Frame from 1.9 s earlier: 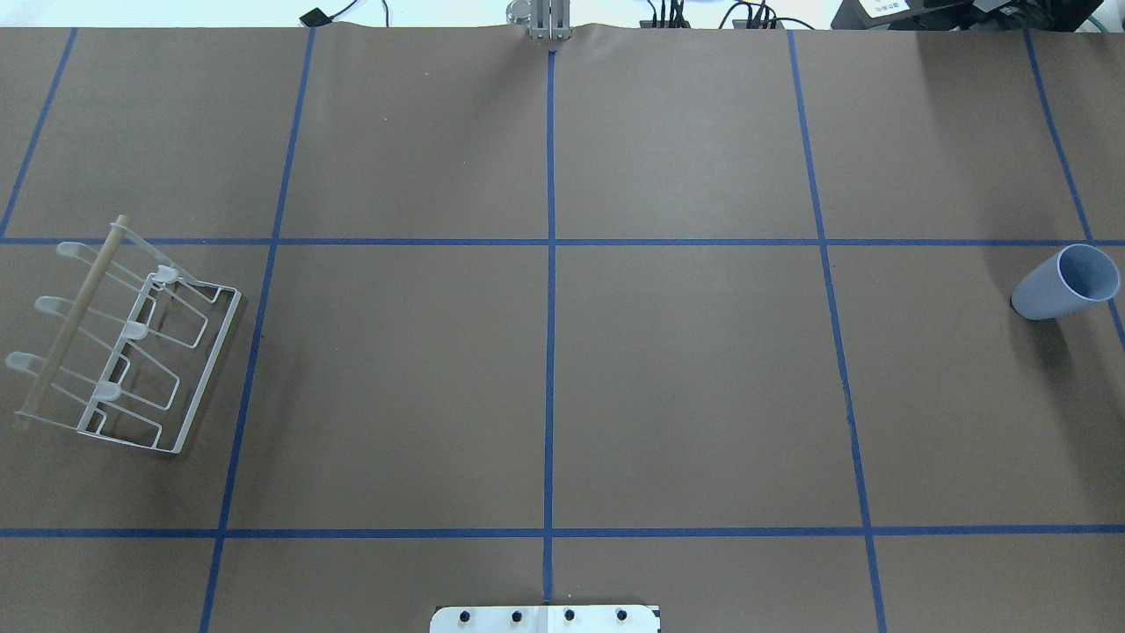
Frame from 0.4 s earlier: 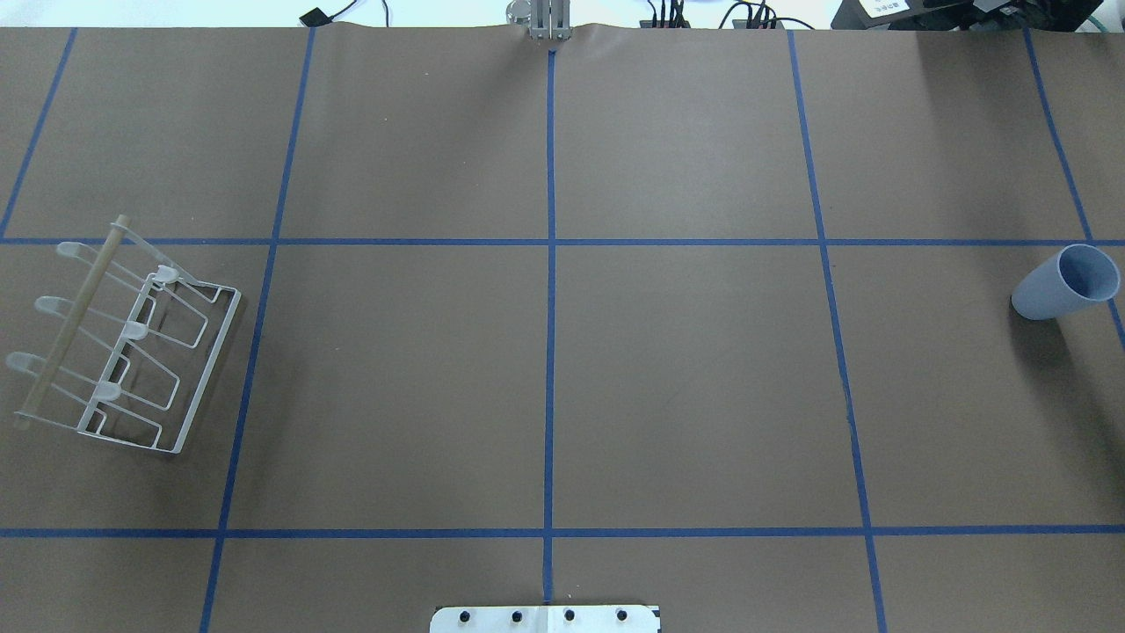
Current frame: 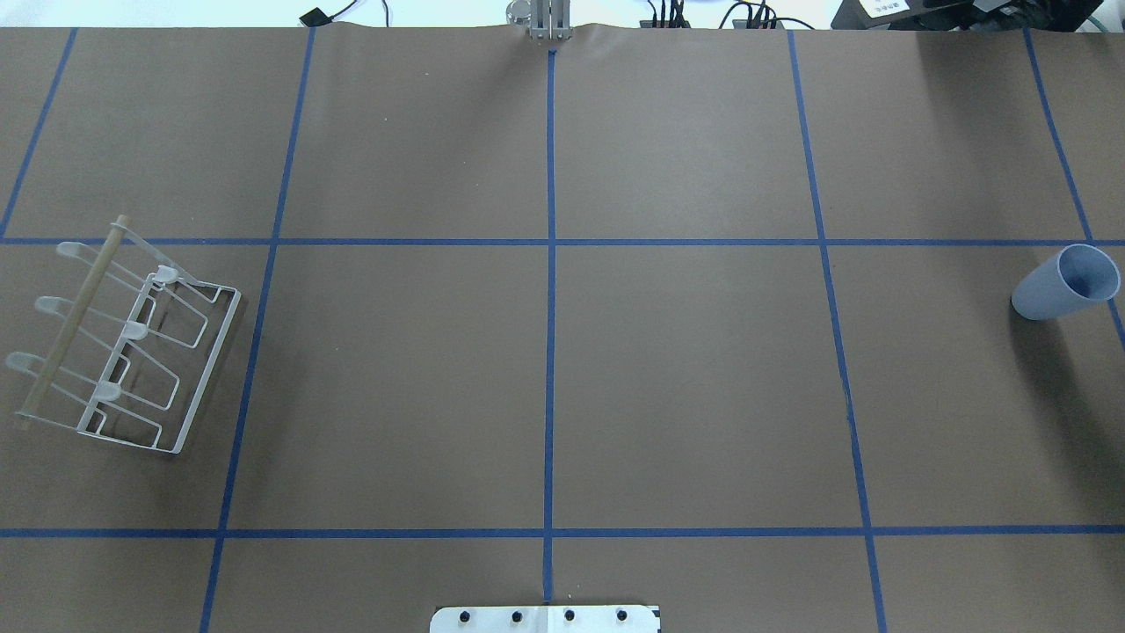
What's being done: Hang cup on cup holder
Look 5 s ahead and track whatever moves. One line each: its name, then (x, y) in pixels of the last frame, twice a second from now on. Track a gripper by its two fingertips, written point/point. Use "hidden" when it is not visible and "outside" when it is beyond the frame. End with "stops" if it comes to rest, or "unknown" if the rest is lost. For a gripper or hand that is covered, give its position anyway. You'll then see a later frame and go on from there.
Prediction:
light blue cup: (1065, 283) (1065, 283) (1065, 283) (1065, 283) (1054, 277) (1036, 227) (996, 155) (949, 117) (905, 122) (835, 153) (724, 219)
robot's left gripper: outside outside outside outside outside outside outside outside/(3, 20) (142, 70)/outside (261, 145)/(250, 37) (386, 200)/(370, 79)
robot's right gripper: outside (1106, 252)/outside (1089, 264)/outside (1078, 275)/(1123, 259) (1087, 265)/(1089, 264) (1066, 219)/(1069, 218) (1029, 146)/(1032, 145) (978, 122)/(979, 123) (935, 131)/(935, 134) (865, 175)/(865, 177) (734, 255)/(733, 258)

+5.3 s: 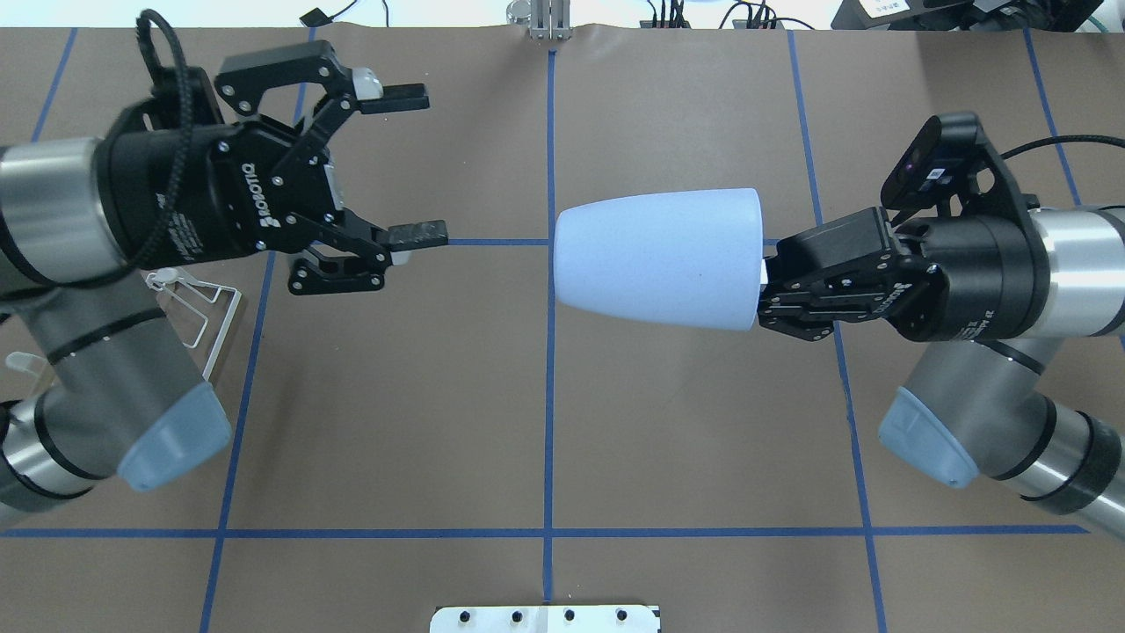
light blue cup: (661, 258) (641, 272) (633, 270) (630, 274) (628, 280) (632, 277) (627, 281) (598, 284) (525, 231) (433, 182) (336, 149)
robot's left gripper: (442, 223)/(424, 101) (496, 265)/(480, 144) (532, 305)/(520, 184) (560, 326)/(549, 202) (569, 332)/(559, 208) (571, 330)/(561, 213) (572, 324)/(565, 233) (552, 331)/(547, 241) (473, 254)/(467, 175) (397, 189)/(410, 136) (290, 152)/(331, 120)
robot's right gripper: (694, 284)/(693, 287) (674, 298)/(673, 301) (666, 296)/(666, 299) (663, 301)/(662, 304) (661, 305)/(661, 308) (661, 305)/(661, 308) (672, 275)/(660, 316) (714, 248)/(691, 311) (794, 193)/(780, 242) (913, 95)/(927, 121) (1045, 82)/(1097, 93)

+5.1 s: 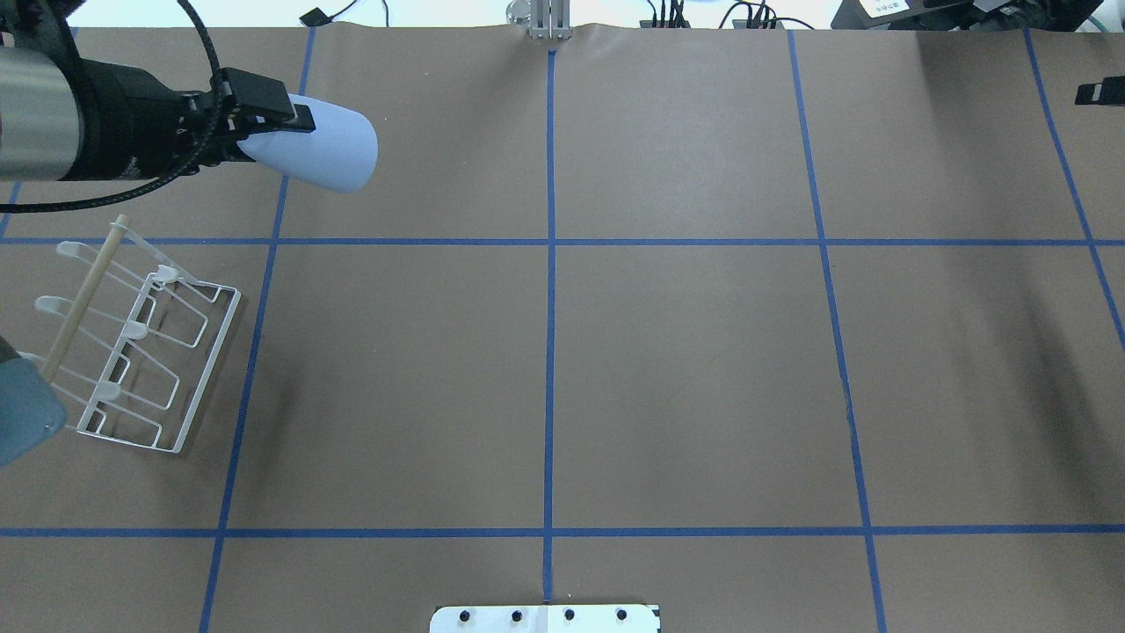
light blue cup: (309, 141) (221, 177) (170, 217) (166, 239) (167, 250) (164, 258) (159, 268) (159, 277) (161, 283) (171, 289) (188, 295)
robot's left gripper: (254, 145)/(302, 119) (146, 151)/(211, 151) (111, 196)/(178, 204) (112, 211)/(178, 219) (116, 221)/(181, 228) (121, 228)/(185, 234) (114, 240)/(177, 247) (117, 249)/(178, 256) (120, 256)/(180, 263) (122, 259)/(182, 265) (113, 252)/(194, 260)
robot's right gripper: (1081, 92)/outside outside outside outside outside outside outside outside outside outside outside

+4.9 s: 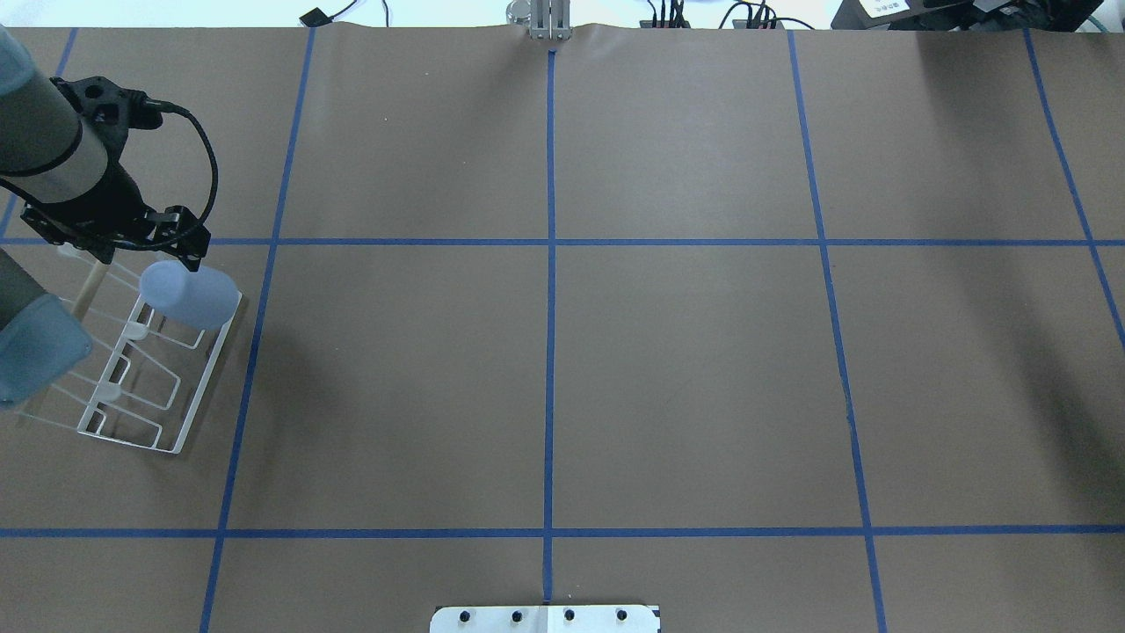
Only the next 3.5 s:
robot's left gripper: (116, 255)/(191, 262) (93, 229)/(177, 236) outside/(30, 163) outside outside outside stops

